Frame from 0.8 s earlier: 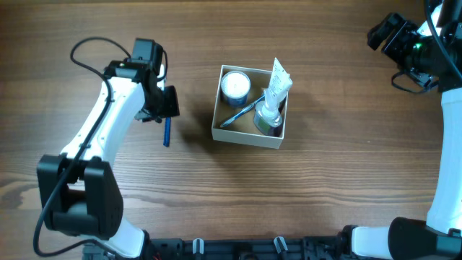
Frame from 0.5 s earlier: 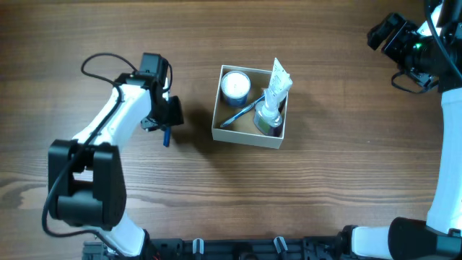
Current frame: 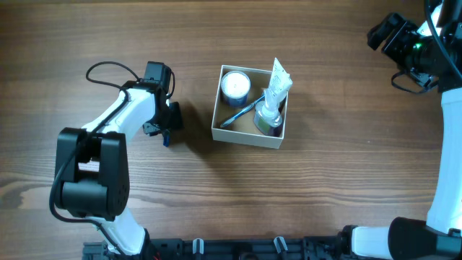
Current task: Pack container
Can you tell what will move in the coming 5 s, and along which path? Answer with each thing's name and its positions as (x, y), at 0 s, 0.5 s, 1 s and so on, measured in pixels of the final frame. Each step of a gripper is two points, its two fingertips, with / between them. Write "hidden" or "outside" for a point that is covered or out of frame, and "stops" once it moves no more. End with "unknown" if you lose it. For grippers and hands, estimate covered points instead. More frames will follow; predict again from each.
blue razor: (167, 130) hidden hidden hidden hidden hidden (235, 117) stops
robot's left gripper: (162, 130)/(178, 126) (169, 126)/(169, 126) (182, 106)/(182, 106) (229, 91)/(229, 92) (233, 99)/(234, 99) (231, 101)/(240, 113) (175, 89)/(198, 94) (74, 122)/(114, 104) stops

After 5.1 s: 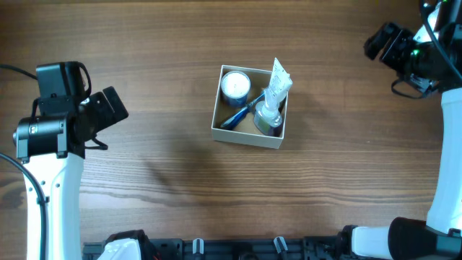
robot's left gripper: (74, 122)/(115, 104) (75, 122)/(115, 104) (75, 122)/(115, 104) (75, 122)/(115, 104) (75, 122)/(115, 104) (75, 122)/(115, 104) (64, 126)/(107, 106) (94, 146)/(133, 131) (124, 165)/(159, 157) (129, 168)/(162, 162) (129, 168)/(162, 162)
robot's right gripper: (367, 46)/(403, 68) (357, 83)/(407, 75) (335, 148)/(378, 141) (325, 153)/(364, 147) stops

